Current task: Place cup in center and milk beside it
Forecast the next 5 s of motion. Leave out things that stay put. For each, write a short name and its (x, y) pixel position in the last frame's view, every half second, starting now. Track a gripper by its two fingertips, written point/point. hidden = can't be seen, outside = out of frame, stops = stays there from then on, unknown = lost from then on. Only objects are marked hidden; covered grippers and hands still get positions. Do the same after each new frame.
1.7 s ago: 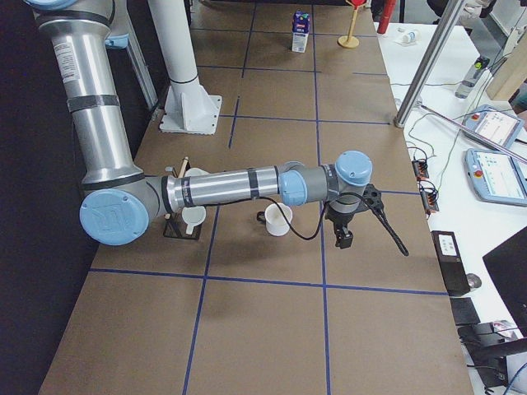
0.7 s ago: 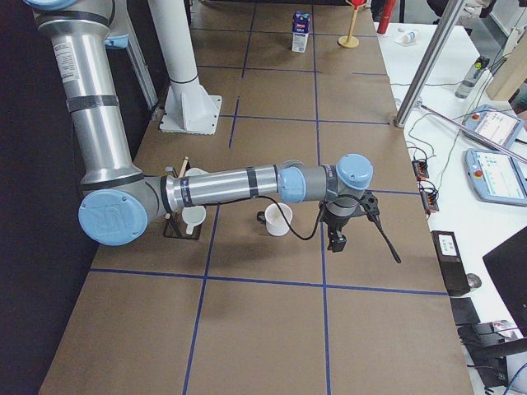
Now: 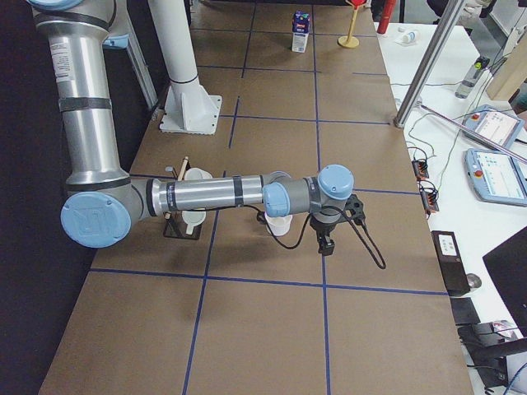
white cup with dark handle: (278, 219) (278, 219) (278, 219) (283, 202) (294, 164) (303, 136) (308, 119) stops
robot's left gripper: outside outside outside outside outside outside outside outside (306, 4)/(306, 11) (304, 14)/(303, 21) (305, 16)/(303, 24)
robot's right gripper: (313, 225)/(321, 250) (290, 210)/(294, 234) (277, 215)/(278, 237) (279, 225)/(279, 240) (290, 196)/(291, 198) (303, 125)/(303, 126) (308, 119)/(307, 120) (308, 115)/(306, 121) (313, 119)/(310, 136) (313, 125)/(310, 143) (313, 126)/(310, 144)

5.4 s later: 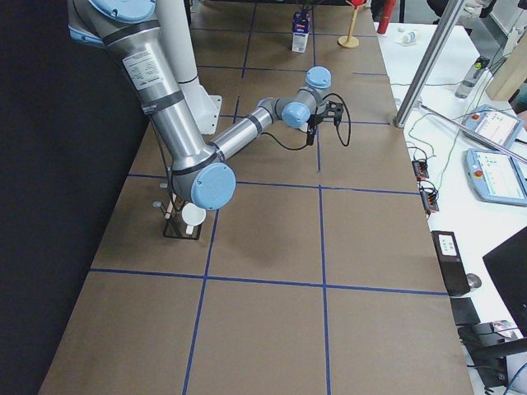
blue and white milk carton: (301, 31) (305, 41) (309, 50) (307, 73) (307, 89) (308, 93) stops
robot's left gripper: (305, 17)/(303, 25) (305, 20)/(304, 24) (315, 31)/(315, 34) (311, 62)/(311, 66) (312, 78)/(312, 83) (311, 81)/(311, 88) (323, 59)/(325, 68) (333, 26)/(335, 32) outside/(328, 2) outside outside
robot's right gripper: (313, 127)/(310, 144) (315, 126)/(312, 144) (318, 139)/(317, 159) (317, 151)/(316, 171) (316, 152)/(315, 173) (316, 153)/(315, 174) (316, 154)/(316, 175) (325, 162)/(324, 184) (334, 198)/(339, 225) (324, 218)/(330, 246) (321, 216)/(327, 243)

